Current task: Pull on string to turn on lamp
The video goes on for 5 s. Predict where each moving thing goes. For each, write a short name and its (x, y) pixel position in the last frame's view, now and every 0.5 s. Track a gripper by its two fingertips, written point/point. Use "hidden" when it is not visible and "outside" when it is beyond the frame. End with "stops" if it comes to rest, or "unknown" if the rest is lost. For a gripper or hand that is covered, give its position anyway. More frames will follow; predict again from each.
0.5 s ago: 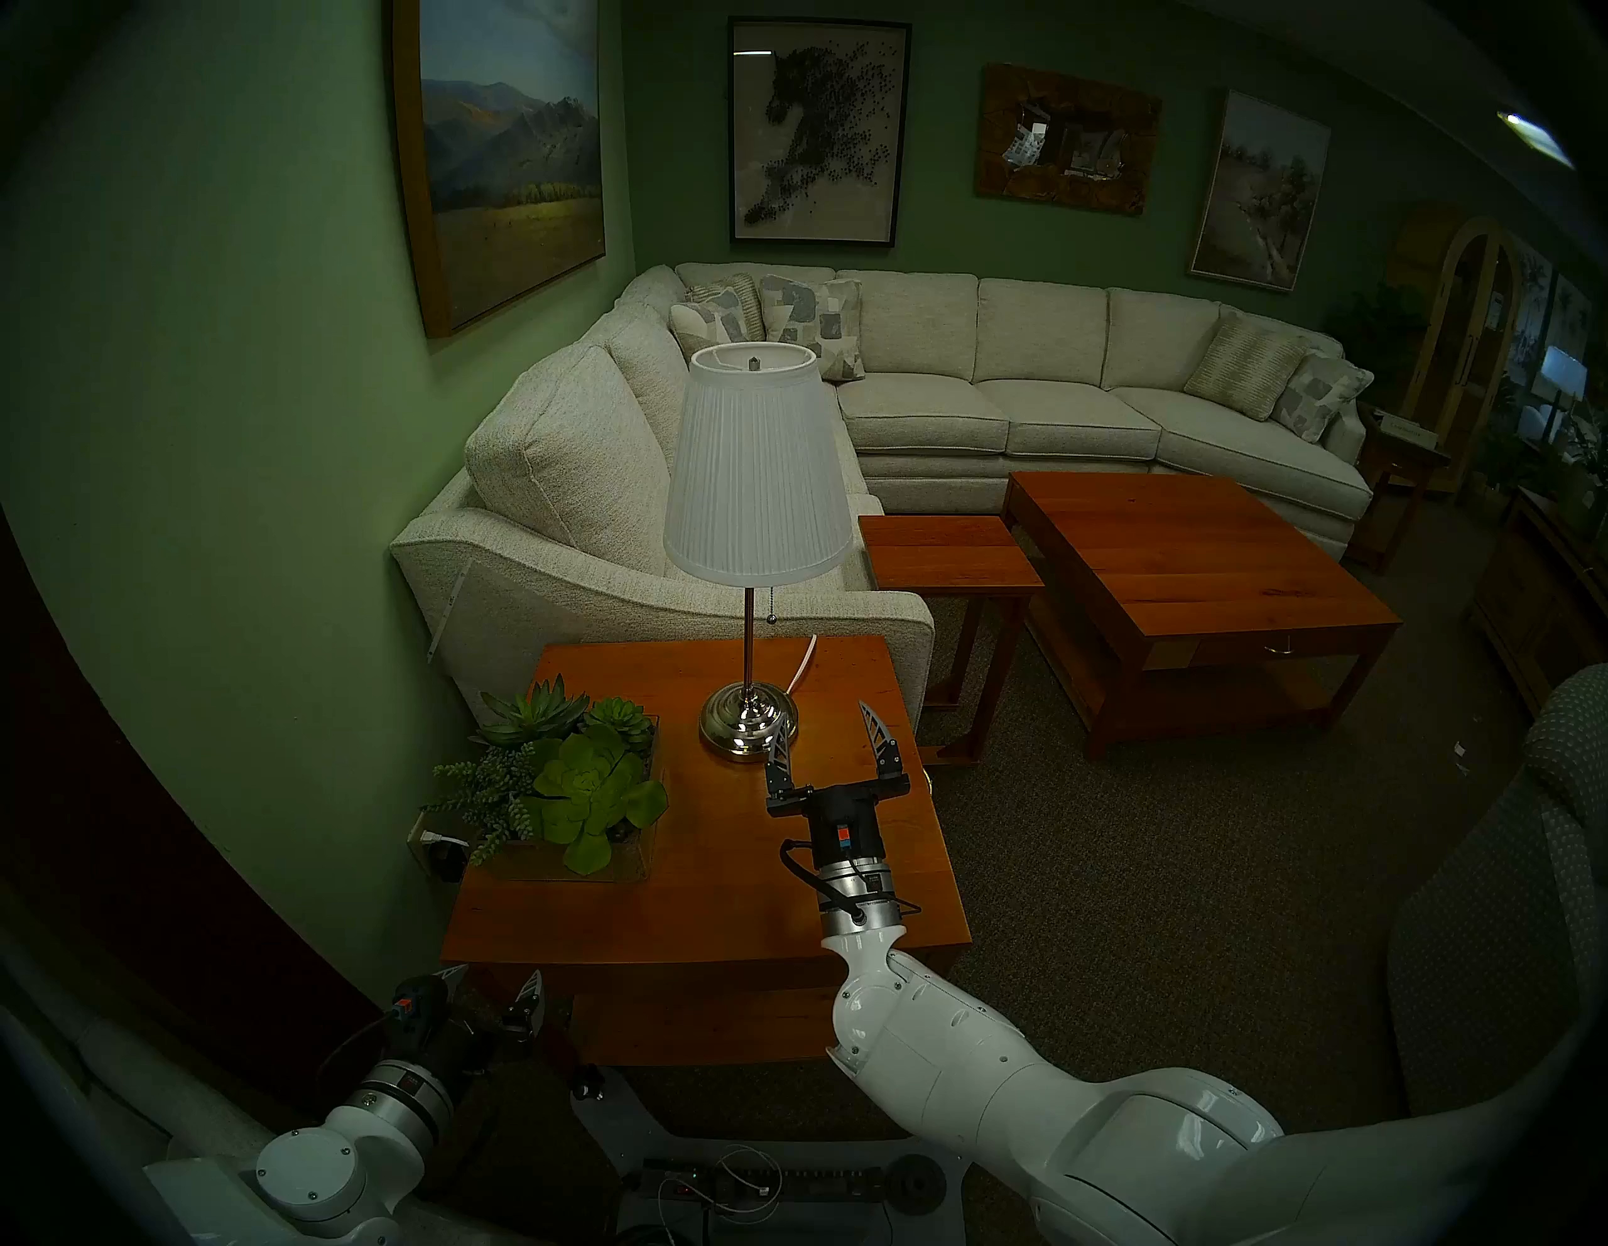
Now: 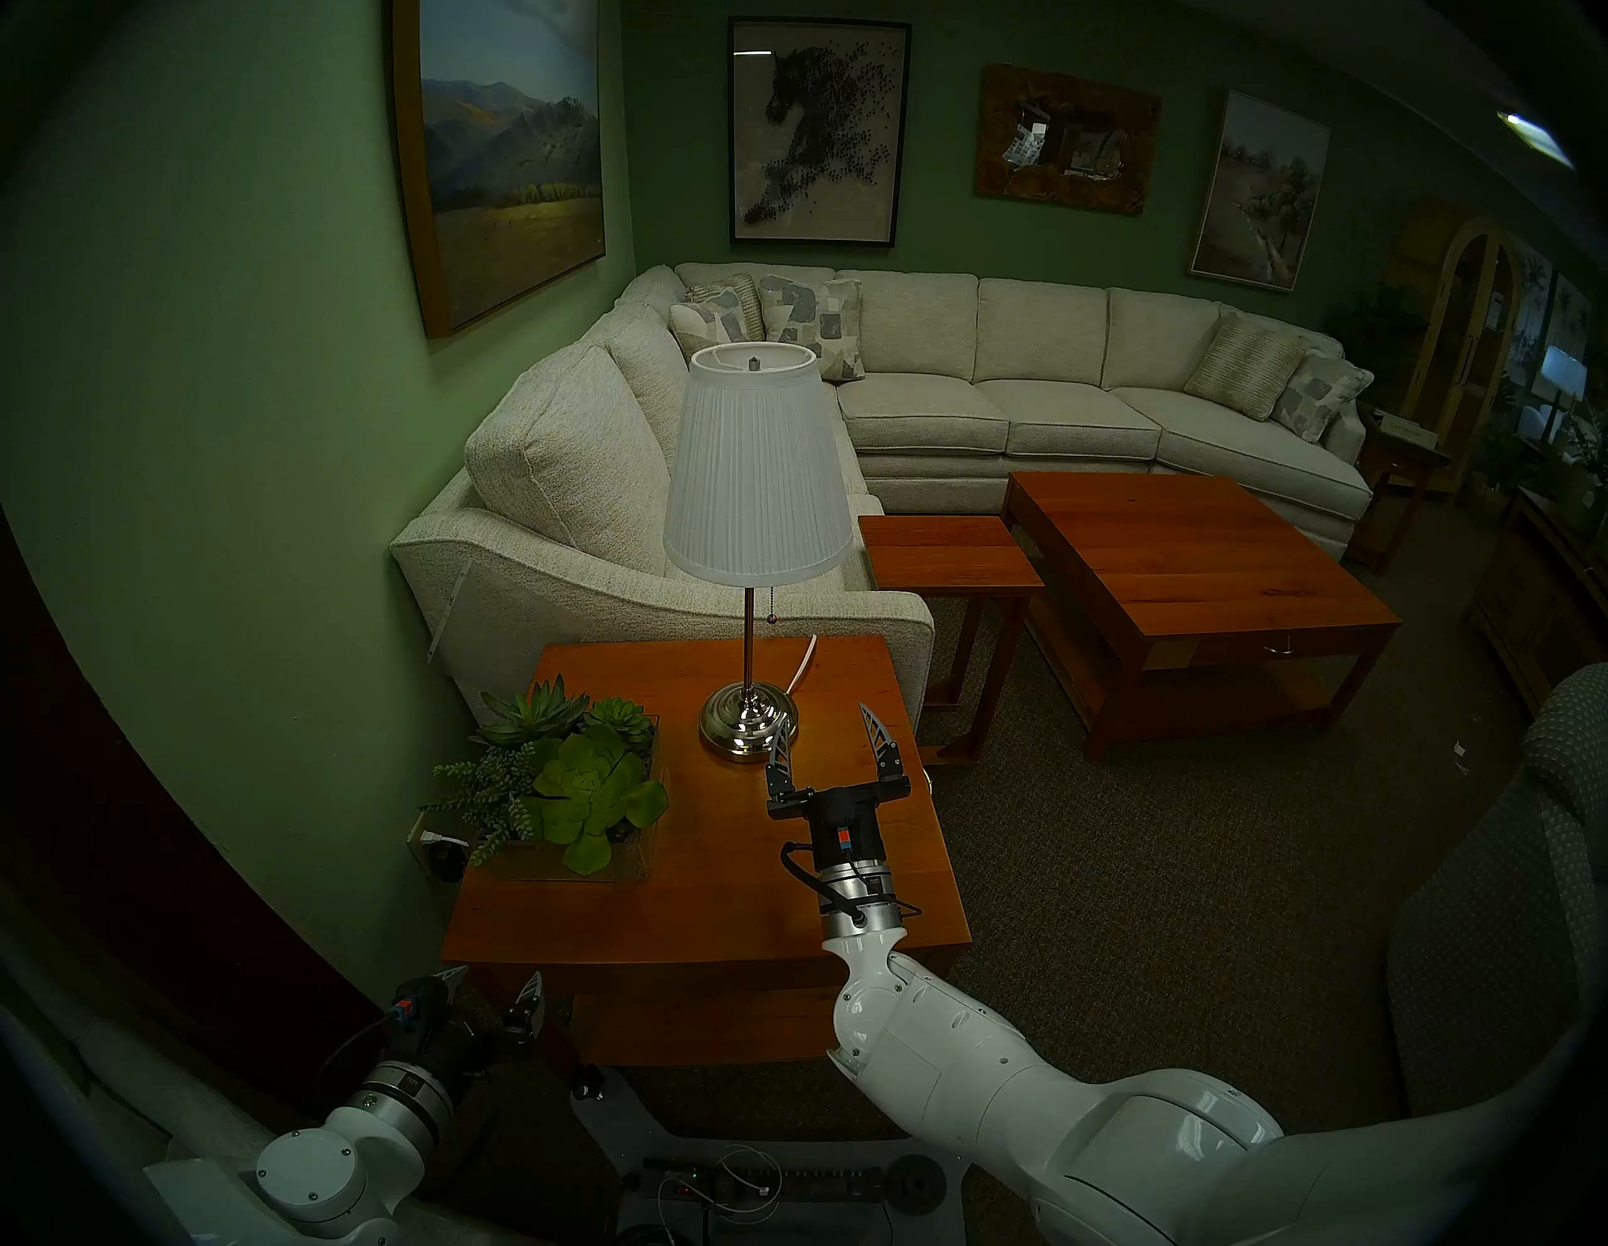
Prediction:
robot's right gripper: (858, 730)/(786, 743) (854, 739)/(785, 753) (844, 687)/(777, 701) (834, 652)/(769, 668) (828, 625)/(765, 642) (821, 606)/(758, 623) (822, 593)/(759, 609) (823, 593)/(761, 608) (799, 604)/(772, 611) (781, 613)/(780, 614) (780, 637)/(779, 637)

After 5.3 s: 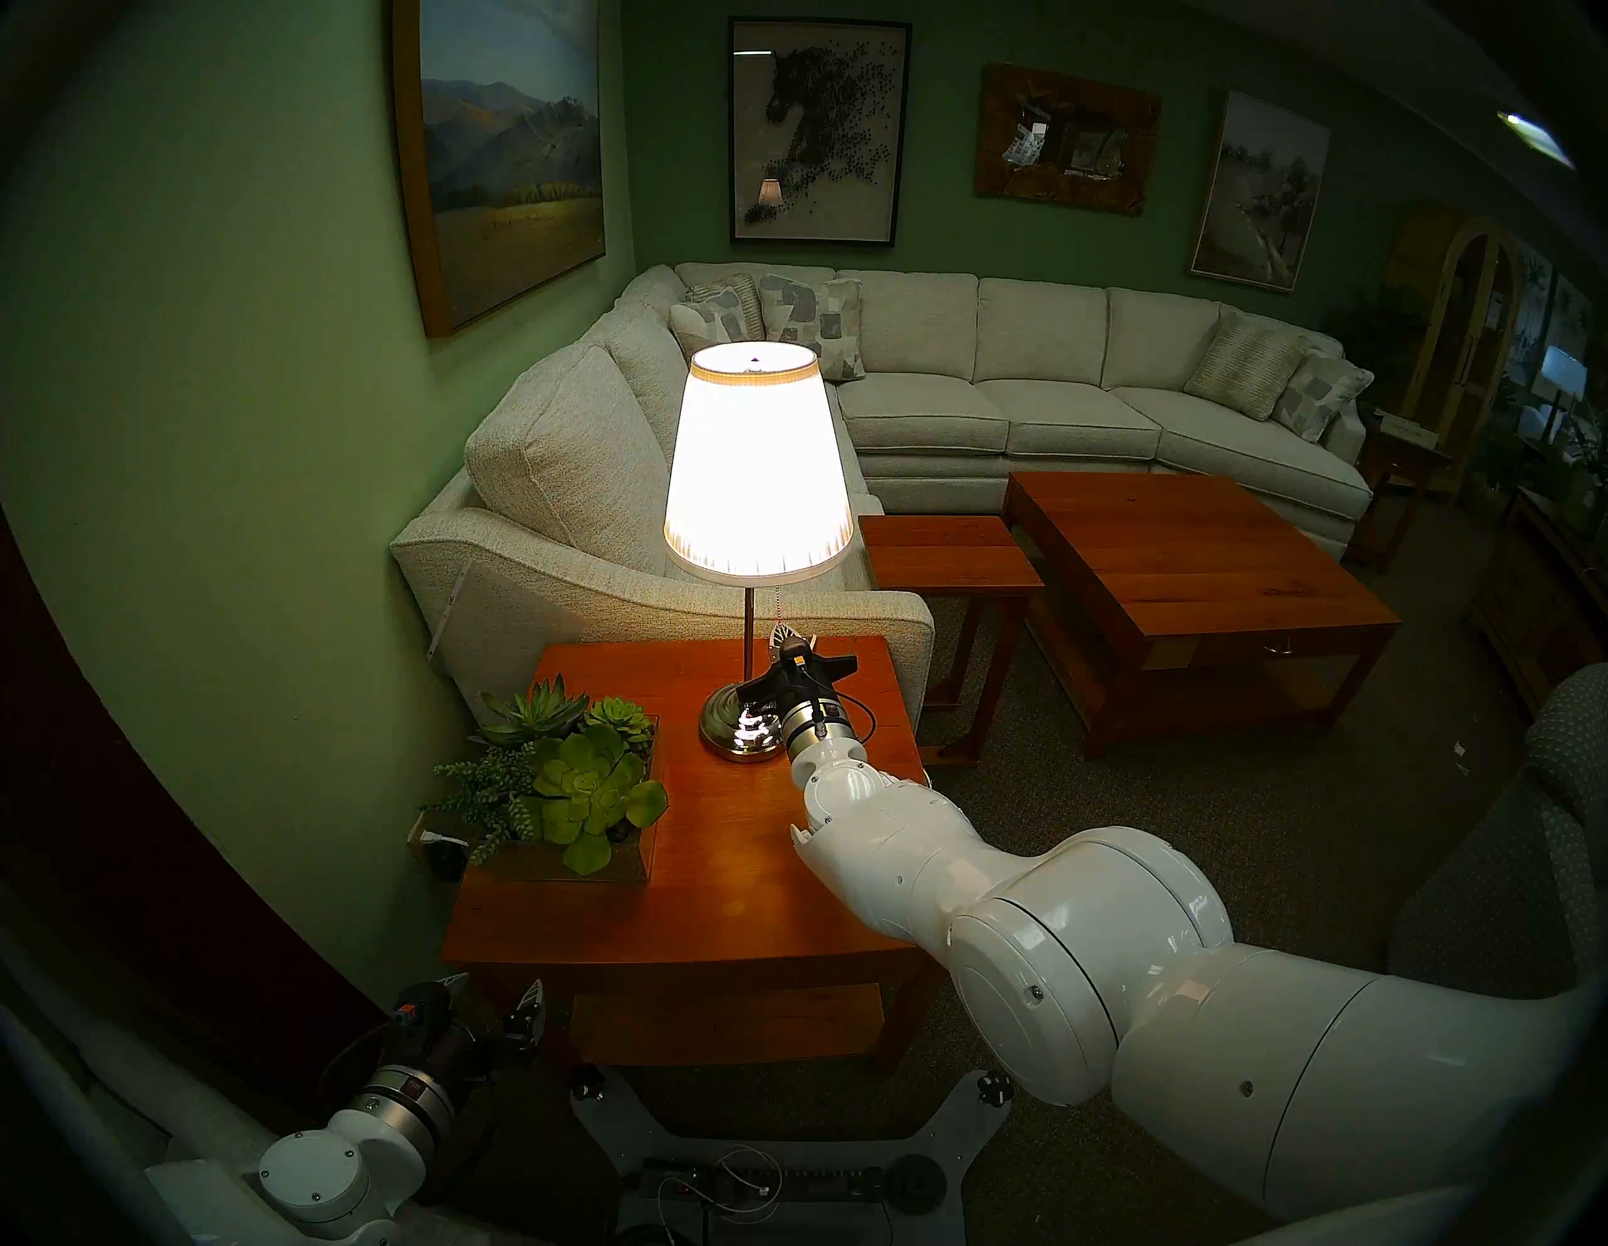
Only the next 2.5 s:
robot's right gripper: (778, 634)/(776, 634) (777, 603)/(776, 604) (783, 595)/(769, 599) (811, 602)/(748, 613) (842, 663)/(779, 669) (877, 687)/(807, 693)

